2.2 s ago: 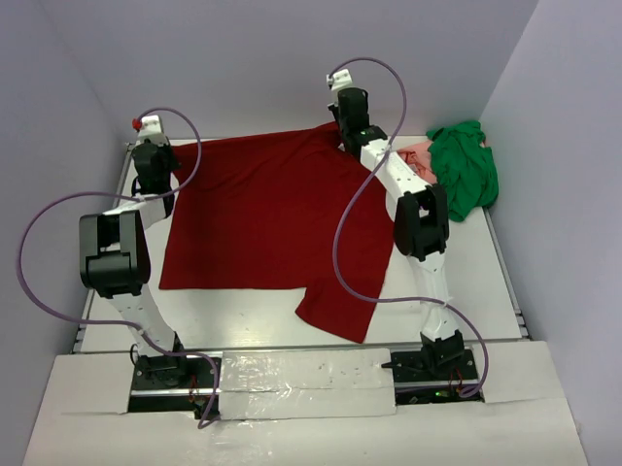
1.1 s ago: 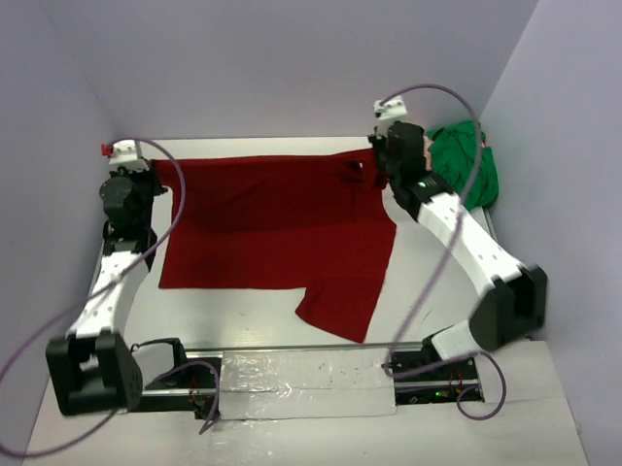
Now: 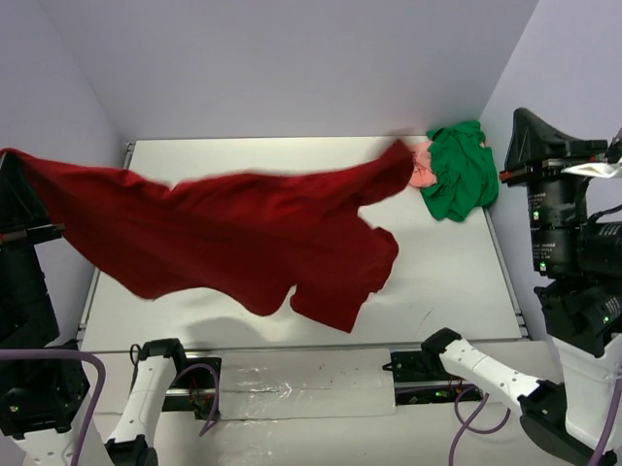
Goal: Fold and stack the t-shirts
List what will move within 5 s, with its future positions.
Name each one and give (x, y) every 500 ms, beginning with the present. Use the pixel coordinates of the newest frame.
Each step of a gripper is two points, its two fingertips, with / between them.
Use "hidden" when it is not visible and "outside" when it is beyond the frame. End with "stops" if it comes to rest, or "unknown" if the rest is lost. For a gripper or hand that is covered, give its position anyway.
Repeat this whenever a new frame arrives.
red t-shirt: (224, 238) (146, 278) (177, 281) (176, 277) (175, 279) (177, 280) (177, 279) (180, 271) (194, 247) (217, 185) (208, 197)
robot's left gripper: (6, 144)/(6, 144) (77, 108)/(77, 108) (99, 121)/(99, 121) (107, 125)/(107, 125) (106, 129)/(106, 129) (113, 134)/(113, 134) (117, 133)/(117, 133) (106, 122)/(106, 122) (106, 127)/(106, 127) (111, 130)/(111, 130) (106, 132)/(106, 132)
robot's right gripper: (513, 102)/(513, 102) (397, 74)/(397, 74) (298, 161)/(311, 153) (242, 217)/(253, 207) (217, 263)/(228, 256) (195, 255)/(204, 249) (185, 267)/(195, 263) (161, 295)/(161, 295) (231, 236)/(231, 236) (302, 167)/(302, 167) (292, 196)/(292, 196)

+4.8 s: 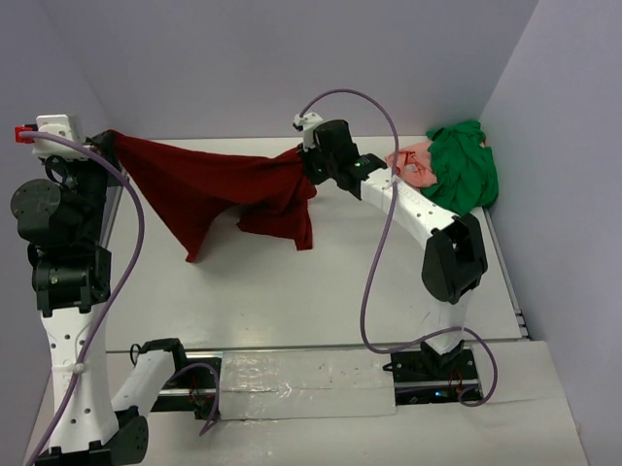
red t-shirt: (212, 189) (204, 204) (201, 211) (202, 212) (204, 212) (211, 217) (215, 222) (229, 202) (295, 202) (268, 249) (268, 233)
robot's left gripper: (108, 131)/(108, 131) (106, 132)/(106, 132) (110, 135)/(110, 135) (111, 135)/(111, 135) (112, 136)/(112, 136) (118, 143)/(118, 143) (128, 158)/(128, 158) (101, 152)/(101, 152) (26, 152)/(26, 152) (6, 147)/(6, 147) (129, 117)/(129, 117)
robot's right gripper: (303, 172)/(303, 172) (279, 225)/(288, 218) (281, 235)/(294, 224) (278, 243)/(291, 232) (283, 242)/(285, 241) (288, 240)/(288, 240) (311, 205)/(311, 205) (361, 145)/(361, 145) (539, 144)/(539, 144) (512, 98)/(512, 98) (361, 82)/(361, 82)

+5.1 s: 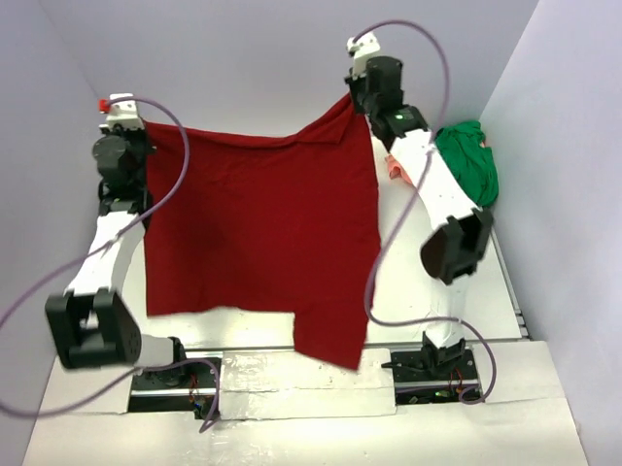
red t-shirt: (268, 230) (263, 199) (263, 200) (262, 198) (261, 192) (262, 191) (263, 197) (260, 203) stops
robot's left gripper: (134, 119)/(134, 119) (156, 138)/(156, 138) (159, 146)/(159, 146) (146, 146)/(146, 146) (136, 108)/(136, 108) (150, 123)/(150, 123) (155, 148)/(155, 148) (143, 152)/(143, 152) (146, 161)/(146, 161) (133, 166)/(162, 166) (128, 153)/(158, 153)
robot's right gripper: (358, 91)/(358, 91) (349, 112)/(349, 112) (350, 121)/(350, 121) (365, 122)/(365, 122) (364, 112)/(364, 112) (362, 115)/(362, 115) (357, 131)/(357, 131) (355, 141)/(355, 141) (355, 146)/(355, 146) (344, 162)/(360, 155) (335, 163)/(352, 155)

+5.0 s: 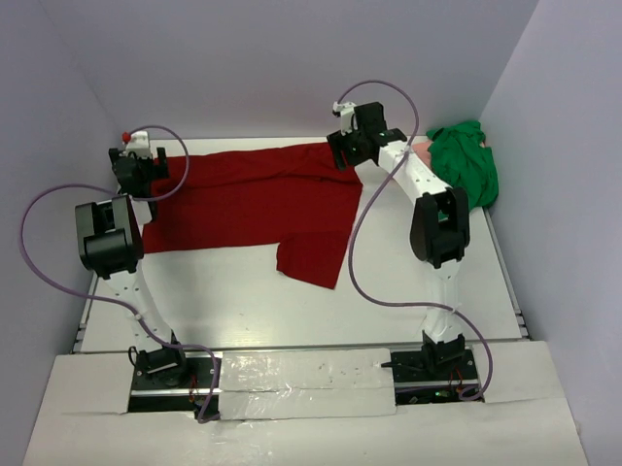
robot's left gripper: (128, 158)/(158, 157) (139, 157)/(168, 156) (142, 162)/(170, 160) stops
robot's right gripper: (335, 165)/(352, 157) (327, 165)/(343, 158) (312, 193)/(323, 189) (304, 197)/(313, 191) (300, 190)/(306, 182) (316, 184)/(319, 178) (318, 183)/(321, 178) (317, 182)/(319, 178) (315, 178)/(317, 174) (317, 179)/(317, 179) (317, 181)/(317, 181)

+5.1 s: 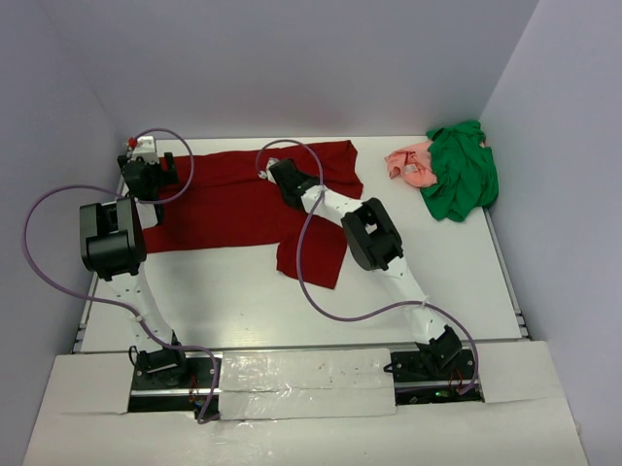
robot's right gripper: (317, 181)/(317, 181) (317, 181)/(317, 181) (319, 182)/(319, 182) (313, 195)/(315, 192) (313, 198)/(315, 193) (315, 192)/(317, 187) (314, 192)/(315, 188) (318, 190)/(318, 190) (315, 192)/(315, 192) (304, 196)/(304, 196) (292, 179)/(292, 179)

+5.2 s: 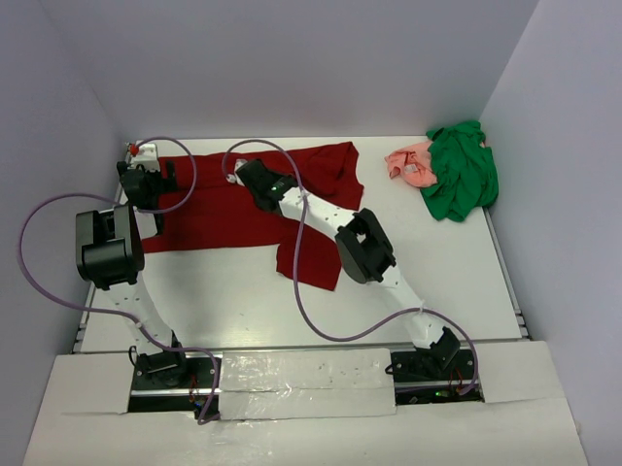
robot's right gripper: (291, 179)/(291, 179) (290, 213)/(291, 208) (293, 203)/(301, 188) (325, 179)/(339, 171) (320, 203)/(331, 198) (326, 203)/(337, 199) (325, 214)/(334, 210) (326, 213)/(335, 209) (329, 207)/(338, 203) (325, 205)/(332, 202) (325, 206)/(325, 206)

